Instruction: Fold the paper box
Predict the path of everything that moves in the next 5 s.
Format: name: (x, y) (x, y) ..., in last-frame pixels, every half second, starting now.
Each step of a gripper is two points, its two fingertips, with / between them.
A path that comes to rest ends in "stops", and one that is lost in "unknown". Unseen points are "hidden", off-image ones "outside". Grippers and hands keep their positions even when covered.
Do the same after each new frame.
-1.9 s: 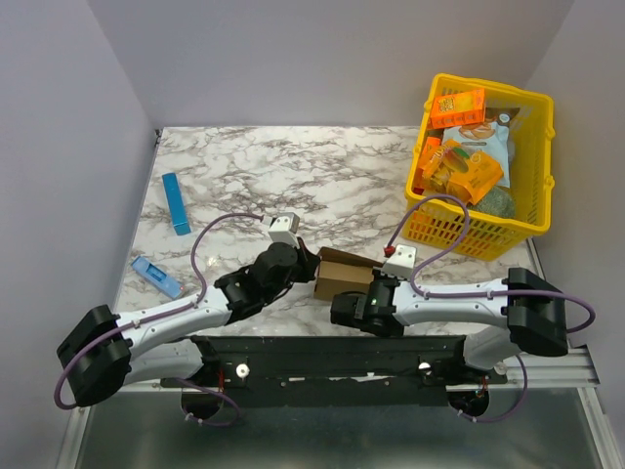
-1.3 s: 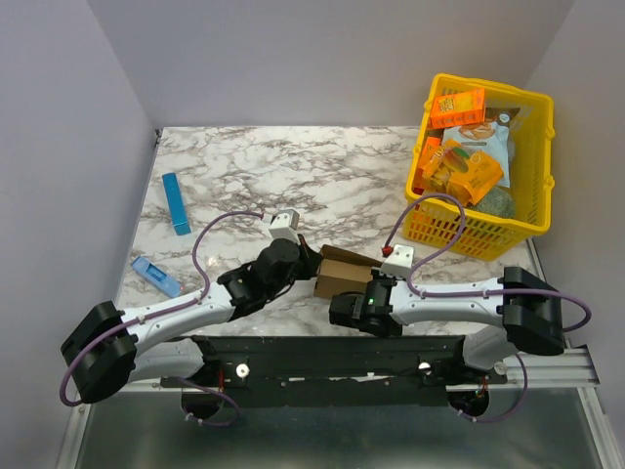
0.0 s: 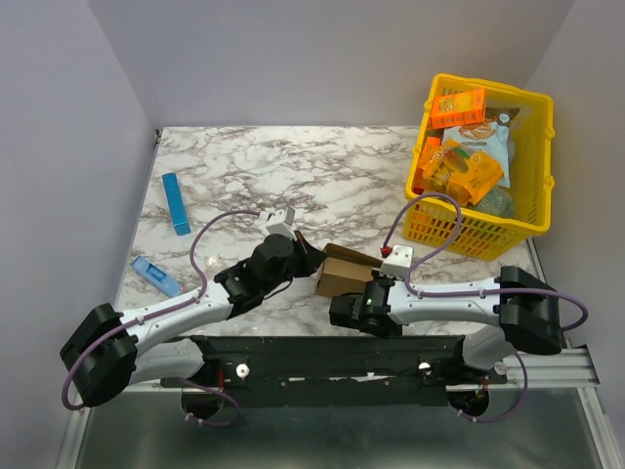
brown paper box: (348, 273) (349, 271) (347, 278) (346, 282) (347, 281) (349, 280) (353, 280) stops
robot's left gripper: (326, 255)/(326, 255) (328, 252)/(328, 252) (322, 259)/(322, 259) (317, 271)/(317, 271) (319, 266)/(319, 266) (318, 260)/(318, 260) (323, 257)/(323, 257) stops
robot's right gripper: (396, 277)/(396, 277) (397, 277)/(397, 277) (395, 277)/(395, 277) (392, 276)/(392, 276) (382, 274)/(409, 281) (362, 285)/(396, 275) (344, 278)/(371, 251) (344, 279)/(364, 252) (356, 270)/(369, 255) (364, 265)/(369, 258) (365, 263)/(366, 262)

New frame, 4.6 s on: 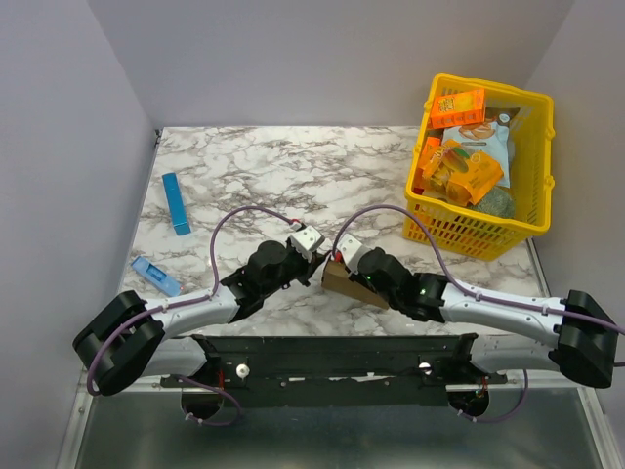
robot's left gripper: (326, 257)/(326, 257) (319, 250)/(326, 255) (308, 234)/(325, 247) (324, 239)/(335, 251) (325, 242)/(329, 247) (331, 244)/(331, 244) stops

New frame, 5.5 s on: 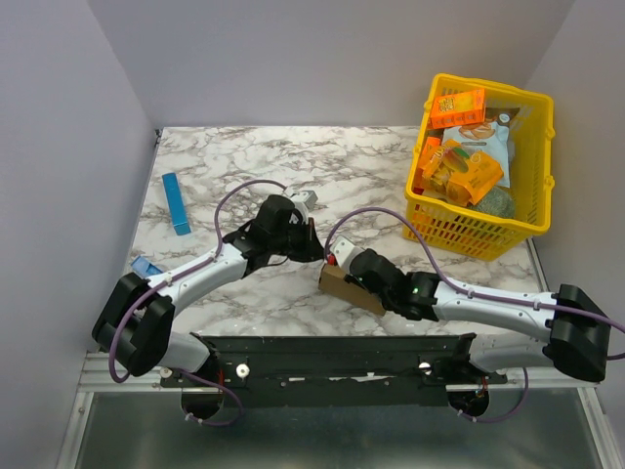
robot's right gripper: (367, 261)/(367, 261) (362, 269)/(371, 256) (342, 277)/(363, 248) (342, 284)/(359, 253) (340, 295)/(356, 266) (347, 290)/(359, 273) stops

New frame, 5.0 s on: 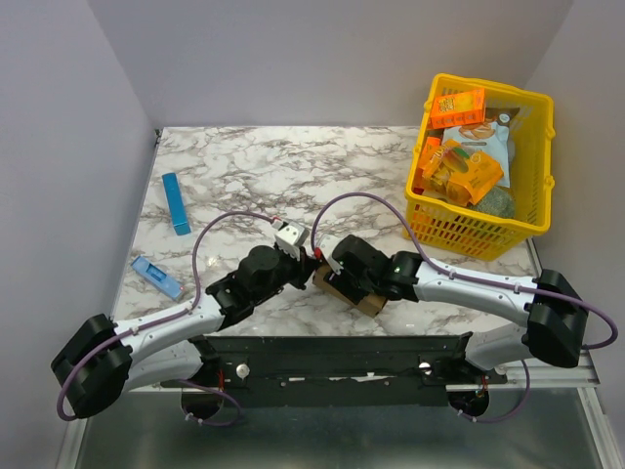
robot's left gripper: (318, 260)/(318, 260) (320, 263)/(320, 263) (320, 267)/(320, 267) (317, 268)/(317, 268) (295, 261)/(317, 271) (316, 245)/(332, 259) (327, 242)/(338, 252) (334, 244)/(338, 247) (338, 248)/(338, 248) stops

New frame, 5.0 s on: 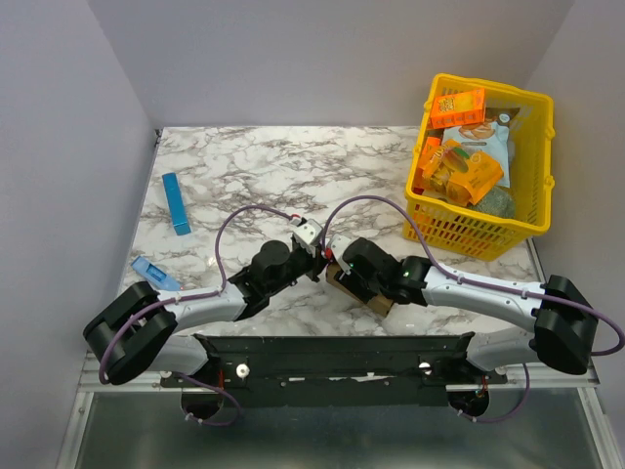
robot's left gripper: (336, 252)/(336, 252) (335, 253)/(335, 253) (333, 253)/(333, 253) (299, 247)/(321, 258) (298, 258)/(319, 263) (302, 260)/(321, 264) (303, 261)/(322, 265) (304, 261)/(322, 265) (304, 258)/(322, 264) (299, 251)/(322, 258) (292, 247)/(313, 255)

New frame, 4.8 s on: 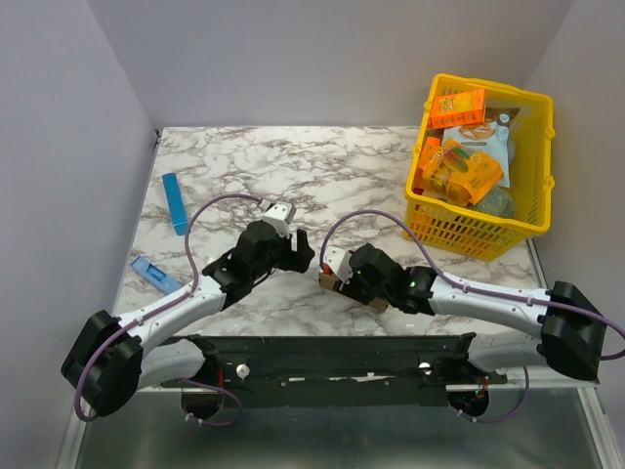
brown paper box: (355, 288) (355, 288) (355, 288) (355, 288) (355, 288) (355, 288) (355, 288) (355, 288) (356, 287) (359, 281) (363, 276)
robot's left gripper: (290, 244)/(314, 252) (302, 251)/(319, 261) (317, 256)/(328, 265) (326, 260)/(329, 262) (327, 260)/(327, 260) (326, 261)/(326, 261) (322, 260)/(322, 260) (322, 260)/(322, 260) (323, 260)/(323, 260) (328, 254)/(328, 254) (333, 249)/(333, 249)
robot's right gripper: (350, 287)/(357, 270) (350, 287)/(357, 270) (350, 287)/(357, 270) (350, 287)/(357, 270) (350, 287)/(358, 270) (350, 286)/(358, 269) (350, 286)/(357, 269) (350, 286)/(357, 269) (351, 285)/(358, 268) (356, 278)/(364, 261) (361, 274)/(370, 258)

